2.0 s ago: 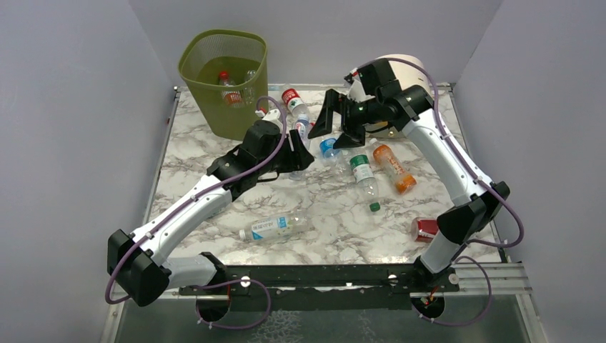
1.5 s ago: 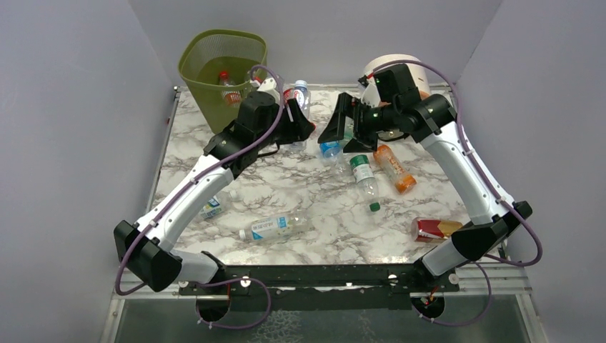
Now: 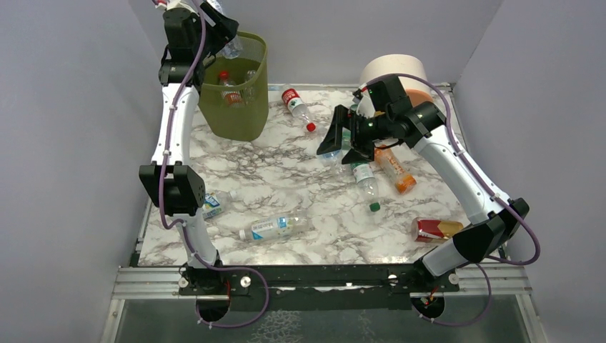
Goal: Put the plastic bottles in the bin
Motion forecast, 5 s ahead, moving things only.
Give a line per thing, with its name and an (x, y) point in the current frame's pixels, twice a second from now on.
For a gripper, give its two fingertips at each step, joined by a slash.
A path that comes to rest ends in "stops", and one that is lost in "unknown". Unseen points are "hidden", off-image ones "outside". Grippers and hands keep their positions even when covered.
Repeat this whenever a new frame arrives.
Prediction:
clear bottle with purple-blue label: (222, 27) (229, 50) (237, 74) (241, 83) stops
clear bottle with red label and red cap: (297, 107) (297, 107) (297, 107) (297, 107) (297, 107) (297, 107) (297, 107) (297, 107) (298, 107) (299, 104) (306, 94)
robot's left gripper: (220, 35)/(236, 22) (209, 40)/(229, 23) (229, 70)/(246, 51) (242, 108)/(258, 91) (244, 128)/(262, 112) (244, 139)/(263, 124) (243, 142)/(263, 127) (243, 145)/(263, 130) (243, 145)/(262, 131) (243, 145)/(262, 131) (248, 143)/(267, 126)
robot's right gripper: (318, 152)/(340, 161) (317, 152)/(339, 161) (300, 126)/(323, 133) (304, 121)/(328, 122) (303, 113)/(322, 111) (304, 122)/(318, 120) (304, 124)/(315, 123) (304, 124)/(313, 122) (303, 130)/(311, 128) (303, 128)/(311, 126) (315, 119)/(323, 118)

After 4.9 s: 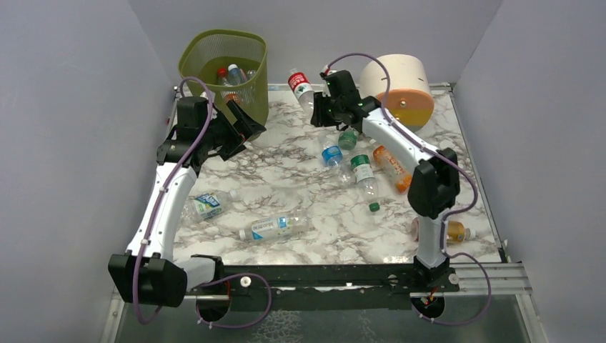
clear bottle with red label and red cap: (304, 95) (311, 93) (308, 103) (300, 107) (296, 107) (294, 107) (292, 107) (290, 106) (287, 101) (284, 89) (280, 77)
robot's left gripper: (246, 146)/(265, 130) (269, 130)/(284, 111) (290, 120)/(301, 102) (296, 120)/(307, 102) (296, 119)/(307, 104) (296, 121)/(305, 109) (295, 123)/(305, 111) (294, 123)/(304, 110) (294, 121)/(305, 109) (292, 121)/(303, 109) (288, 95)/(301, 84)
robot's right gripper: (312, 121)/(320, 120) (322, 126)/(330, 125) (322, 136)/(330, 135) (316, 142)/(323, 140) (311, 140)/(318, 138) (310, 144)/(317, 142) (307, 145)/(319, 142) (302, 148)/(321, 143) (308, 150)/(327, 144) (315, 158)/(333, 151) (316, 159)/(334, 152)

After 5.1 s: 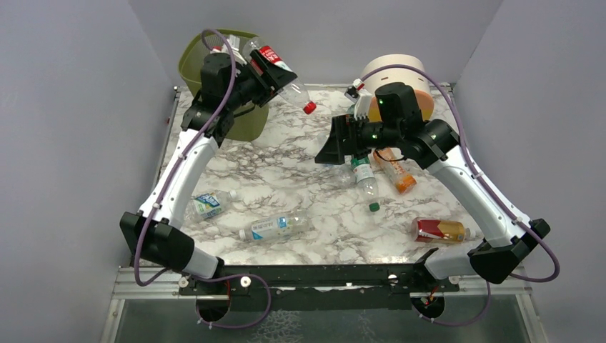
clear bottle with red label and red cap: (279, 74) (237, 34) (212, 24) (209, 41) (217, 78) (220, 90) stops
robot's left gripper: (282, 86)/(294, 75) (239, 33)/(249, 19) (203, 27)/(214, 13) (202, 41)/(216, 26) (195, 45)/(213, 27) (199, 54)/(216, 34) (214, 95)/(229, 74) (222, 109)/(236, 88) (225, 117)/(239, 95) (226, 122)/(240, 100) (226, 122)/(240, 100)
robot's right gripper: (316, 159)/(334, 152) (316, 161)/(335, 155) (317, 164)/(336, 158) (317, 164)/(336, 159) (318, 165)/(336, 159) (317, 167)/(336, 161) (315, 184)/(334, 179) (296, 201)/(313, 184) (287, 225)/(298, 201) (286, 236)/(295, 212) (288, 238)/(296, 216)

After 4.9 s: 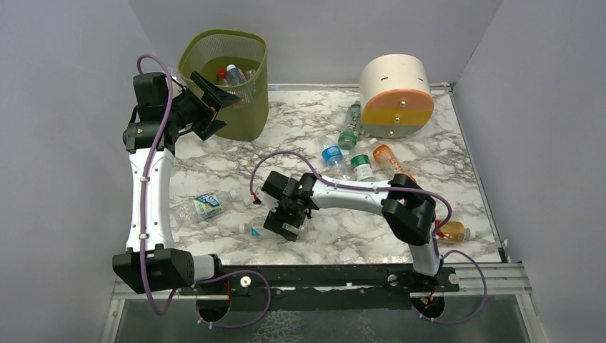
large clear bottle with white and blue label: (276, 226) (275, 223) (275, 214) (283, 189) (293, 135) (290, 120) (286, 121) (285, 120) (287, 115) (283, 97) (261, 56)
robot's left gripper: (226, 122)/(240, 100) (226, 122)/(240, 100) (230, 122)/(245, 100) (233, 117)/(246, 94) (245, 114)/(253, 89) (265, 114)/(273, 90) (268, 119)/(277, 95) (274, 114)/(281, 98) (276, 107)/(283, 92) (269, 84)/(277, 68) (252, 41)/(258, 25)
robot's right gripper: (288, 239)/(296, 215) (291, 235)/(299, 218) (289, 226)/(299, 210) (298, 203)/(310, 193) (299, 145)/(312, 140) (295, 137)/(307, 135) (287, 133)/(297, 132) (287, 135)/(298, 135) (288, 136)/(302, 135) (303, 144)/(317, 141) (308, 151)/(322, 148)

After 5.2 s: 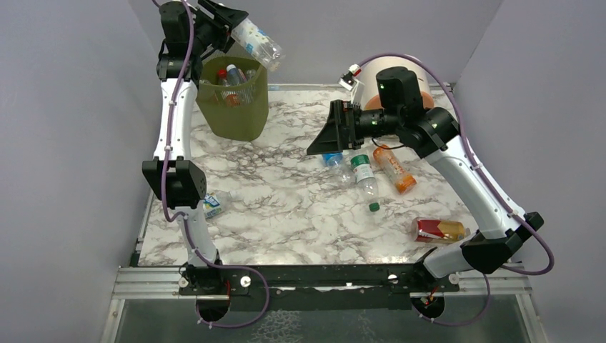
large clear bottle with white and blue label: (252, 39) (227, 28) (223, 49) (234, 83) stops
robot's left gripper: (239, 28)/(244, 12) (203, 13)/outside (196, 24)/(202, 2) (196, 33)/(204, 10) (201, 50)/(208, 25) (218, 108)/(225, 84) (228, 130)/(237, 107) (216, 145)/(230, 120) (209, 146)/(227, 122) (227, 157)/(242, 134) (242, 149)/(260, 128)
robot's right gripper: (308, 151)/(322, 148) (308, 155)/(321, 152) (308, 157)/(321, 155) (307, 159)/(321, 157) (306, 161)/(319, 160) (303, 172)/(319, 172) (308, 174)/(325, 174) (308, 177)/(325, 178) (317, 183)/(338, 181) (334, 176)/(360, 172) (360, 190)/(383, 188)

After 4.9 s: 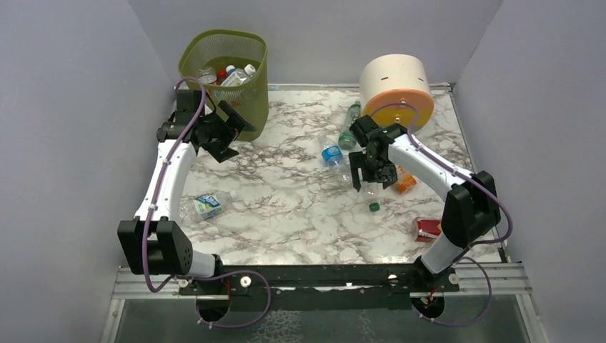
clear bottle with green label and green cap: (365, 179) (365, 179) (363, 175) (350, 151) (333, 135) (323, 133) (318, 137) (315, 136) (313, 135) (301, 112) (278, 59)
robot's left gripper: (239, 152)/(256, 130) (255, 146)/(274, 126) (263, 147)/(283, 128) (279, 147)/(298, 128) (297, 142)/(315, 123) (300, 140)/(317, 121) (304, 137)/(320, 119) (306, 136)/(319, 124) (306, 132)/(318, 121) (293, 101)/(304, 90) (270, 45)/(278, 32)
robot's right gripper: (358, 189)/(382, 187) (358, 190)/(380, 189) (361, 190)/(373, 189) (352, 165)/(363, 165) (334, 157)/(342, 157) (327, 154)/(334, 155) (324, 157)/(329, 159) (319, 162)/(324, 163) (313, 151)/(326, 155) (320, 128)/(336, 131) (319, 134)/(337, 138)

